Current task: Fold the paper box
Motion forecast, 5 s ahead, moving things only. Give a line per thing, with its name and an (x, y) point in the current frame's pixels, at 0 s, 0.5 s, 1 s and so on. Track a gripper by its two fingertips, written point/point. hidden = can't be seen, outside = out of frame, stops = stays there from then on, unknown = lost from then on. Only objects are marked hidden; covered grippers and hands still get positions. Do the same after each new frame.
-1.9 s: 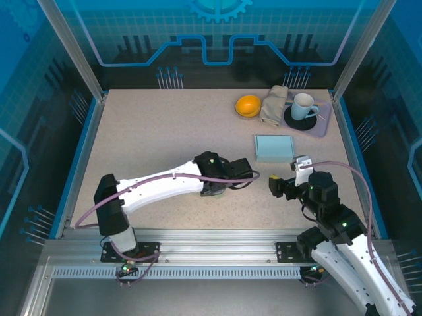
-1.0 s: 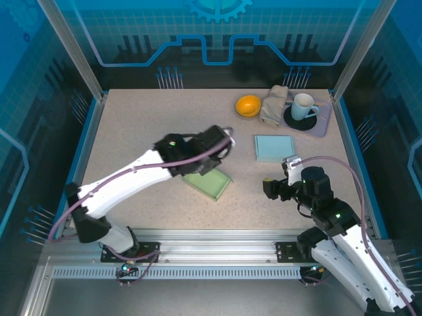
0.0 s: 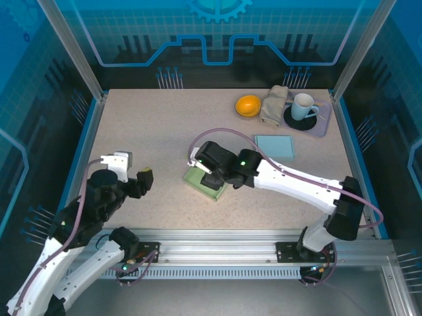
robot's left gripper: (128, 166)/(149, 169) (133, 170)/(153, 173) (149, 171)/(166, 167) (178, 156)/(193, 144) (194, 166)/(208, 154) (195, 166)/(205, 157) (193, 174)/(203, 168) (191, 175)/(200, 168) (190, 174)/(200, 168) (190, 173)/(200, 167) (181, 156)/(197, 151)
robot's right gripper: (209, 177)/(218, 157) (217, 165)/(218, 163) (228, 158)/(228, 158) (228, 162)/(228, 162) (227, 162)/(227, 162) (225, 165)/(225, 165) (223, 174)/(224, 171) (224, 172)/(229, 160) (224, 184)/(228, 170) (225, 175)/(225, 173) (232, 165)/(232, 165)

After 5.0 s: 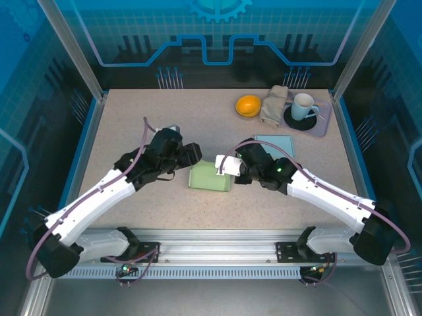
green paper box: (210, 176) (218, 180) (219, 183) (219, 185) (219, 186) (218, 185) (218, 185) (218, 182) (216, 167) stops
robot's left gripper: (181, 156)/(197, 151) (196, 164)/(206, 176) (208, 168)/(212, 177) (211, 176)/(211, 177) (205, 173)/(205, 174) (204, 172)/(204, 173) (204, 172)/(204, 172) (203, 169)/(204, 169) (164, 152)/(184, 152) (169, 151)/(187, 133) (181, 163)/(197, 145)
robot's right gripper: (232, 165)/(232, 165) (239, 166)/(239, 166) (239, 172)/(239, 171) (237, 175)/(239, 160) (243, 173)/(247, 162) (240, 168)/(243, 159) (239, 166)/(240, 160) (238, 162)/(238, 162) (241, 156)/(241, 156) stops

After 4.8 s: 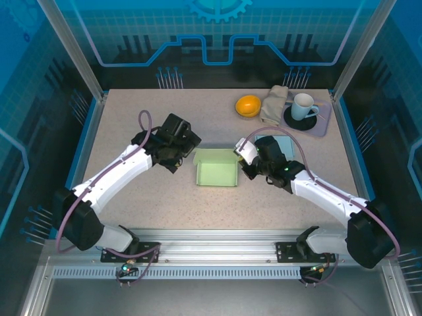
green paper box: (216, 167) (216, 167) (217, 169) (220, 174) (222, 178) (222, 178) (221, 178) (221, 180) (222, 181) stops
robot's left gripper: (179, 162)/(195, 144) (182, 161)/(197, 146) (193, 162)/(205, 150) (199, 170)/(208, 160) (202, 177)/(210, 169) (197, 180)/(206, 172) (194, 181)/(203, 172) (191, 181)/(201, 172) (192, 180)/(201, 172) (194, 180)/(203, 171) (197, 178)/(207, 169)
robot's right gripper: (242, 159)/(242, 159) (241, 158)/(241, 158) (239, 160)/(239, 160) (241, 163)/(241, 163) (242, 171)/(242, 171) (240, 177)/(240, 177) (237, 176)/(246, 172) (249, 181)/(259, 174) (237, 177)/(247, 170) (238, 171)/(239, 169) (241, 168)/(241, 168)

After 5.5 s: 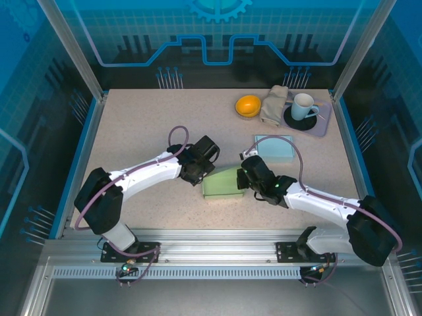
green paper box: (223, 182) (222, 184) (222, 182) (223, 182) (226, 181) (230, 179) stops
robot's left gripper: (197, 178)/(207, 169) (195, 187)/(205, 179) (196, 190)/(206, 182) (195, 188)/(205, 180) (197, 182)/(209, 176) (200, 181)/(216, 172) (204, 192)/(220, 180) (207, 187)/(224, 173) (208, 190)/(225, 175) (209, 194)/(224, 179) (206, 189)/(222, 172)
robot's right gripper: (240, 171)/(241, 171) (236, 180)/(241, 179) (238, 191)/(251, 187) (246, 189)/(262, 183) (237, 177)/(250, 172) (244, 177)/(254, 177) stops

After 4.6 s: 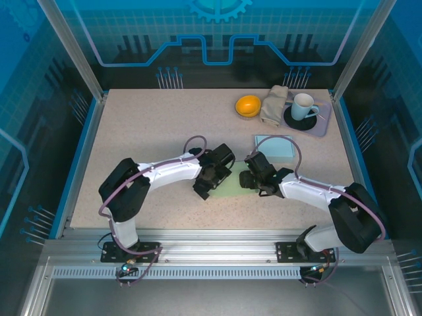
robot's left gripper: (207, 194)/(223, 178) (207, 190)/(222, 172) (213, 191)/(228, 173) (209, 194)/(224, 177) (213, 196)/(227, 180) (217, 196)/(230, 182) (215, 194)/(227, 180) stops
robot's right gripper: (244, 178)/(255, 178) (244, 179)/(255, 178) (245, 179)/(256, 178) (245, 180)/(256, 179) (245, 180)/(256, 179) (247, 180)/(257, 180) (251, 180)/(262, 179) (254, 183)/(264, 183) (253, 185)/(260, 185) (249, 187)/(258, 188) (249, 188)/(257, 188)

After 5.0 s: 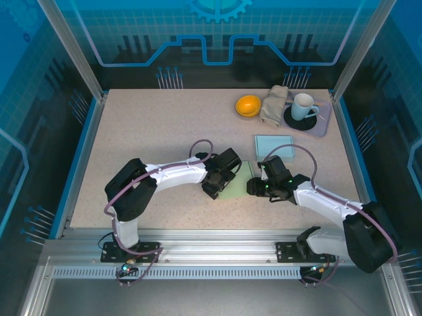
green paper box: (235, 180) (234, 180) (234, 178) (234, 177) (233, 176) (233, 176) (231, 175) (228, 173) (228, 174) (230, 174) (234, 177)
robot's left gripper: (216, 193)/(227, 180) (216, 192)/(227, 180) (216, 191)/(227, 179) (217, 190)/(227, 178) (216, 190)/(227, 177) (216, 190)/(227, 177) (211, 189)/(225, 178) (202, 150)/(220, 145) (220, 157)/(233, 155) (227, 160)/(239, 159) (229, 164)/(240, 161)
robot's right gripper: (249, 188)/(257, 188) (250, 188)/(257, 188) (251, 185)/(257, 186) (249, 183)/(257, 183) (251, 183)/(260, 183) (256, 184)/(261, 185) (249, 178)/(254, 179) (248, 176)/(251, 177) (251, 177)/(252, 177) (249, 176)/(250, 176) (252, 169)/(253, 170)

